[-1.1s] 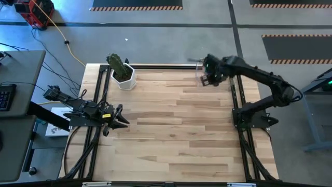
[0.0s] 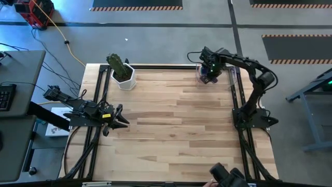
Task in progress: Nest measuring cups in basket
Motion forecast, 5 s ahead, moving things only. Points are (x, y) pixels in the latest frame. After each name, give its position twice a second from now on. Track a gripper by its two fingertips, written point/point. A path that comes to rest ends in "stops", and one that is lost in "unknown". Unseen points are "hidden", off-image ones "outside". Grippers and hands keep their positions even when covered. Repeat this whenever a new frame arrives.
robot's right gripper: (210, 81)/(213, 79) (209, 83)/(213, 79) (207, 79)/(214, 75) (201, 73)/(209, 68) (197, 90)/(202, 84) (203, 102)/(206, 95) (205, 105)/(207, 97) stops

